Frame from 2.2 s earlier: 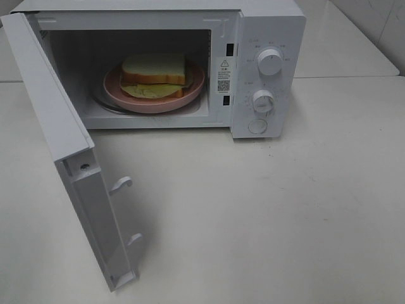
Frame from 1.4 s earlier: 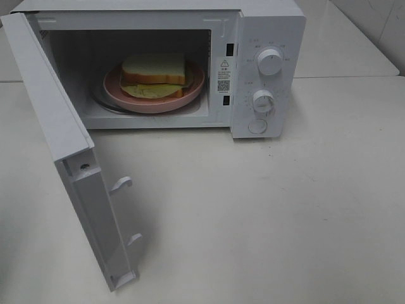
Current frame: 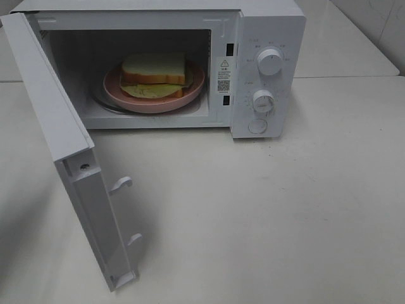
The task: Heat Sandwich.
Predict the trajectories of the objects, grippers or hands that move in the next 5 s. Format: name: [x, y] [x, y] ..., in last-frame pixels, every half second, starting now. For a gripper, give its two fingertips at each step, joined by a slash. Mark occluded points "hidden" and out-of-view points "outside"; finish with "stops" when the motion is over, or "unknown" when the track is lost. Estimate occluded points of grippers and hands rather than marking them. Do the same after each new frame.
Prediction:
microwave door: [63, 141] [63, 141] [70, 138] [105, 121] [125, 100] [131, 87] [131, 82] stops
left gripper: outside outside [34, 111]/[38, 119] [71, 95]/[76, 103] [112, 73]/[118, 80] [146, 55]/[153, 62] [173, 48]/[179, 54] [192, 46]/[197, 52] [194, 47]/[200, 53] [187, 54]/[193, 59] [193, 82]/[198, 88]

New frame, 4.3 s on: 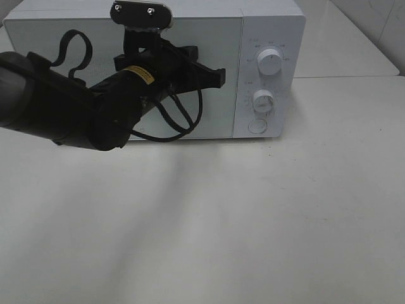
left gripper: [192, 47]/[197, 53] [181, 63]/[187, 68] [210, 109]/[214, 118] [186, 165]/[189, 175] [84, 144]/[80, 155] outside outside outside outside outside outside

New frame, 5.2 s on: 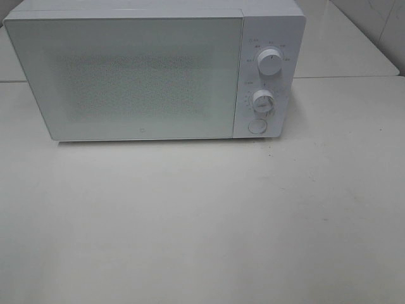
right gripper: outside outside outside outside outside outside [382, 99]/[385, 86] [357, 90]/[361, 79] [325, 80]/[330, 70] [299, 91]/[314, 89] [270, 121]/[297, 122]

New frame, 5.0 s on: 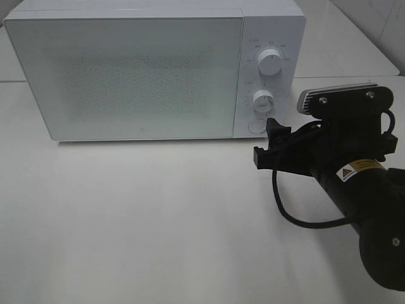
right gripper: [270, 121]/[297, 122] [268, 125]/[300, 125] [254, 118]/[286, 117] [248, 109]/[283, 108] [242, 99]/[280, 99] [246, 99]/[277, 100] [251, 99]/[274, 100] [252, 98]/[273, 102] [255, 95]/[271, 106] [260, 91]/[266, 110] [265, 91]/[261, 111]

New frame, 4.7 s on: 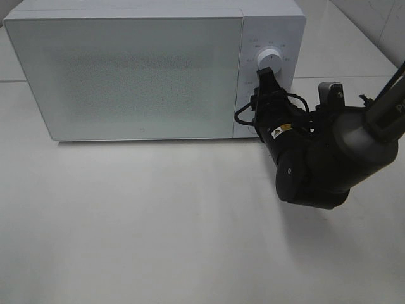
right gripper: [263, 91]/[263, 111] [266, 91]/[259, 111] [267, 91]/[259, 111] [266, 90]/[259, 111] [263, 86]/[254, 119] [260, 84]/[250, 128] [260, 93]/[255, 136] [257, 107]/[266, 150] [244, 135]/[262, 151] [234, 179]/[246, 153] [278, 204]/[280, 183]

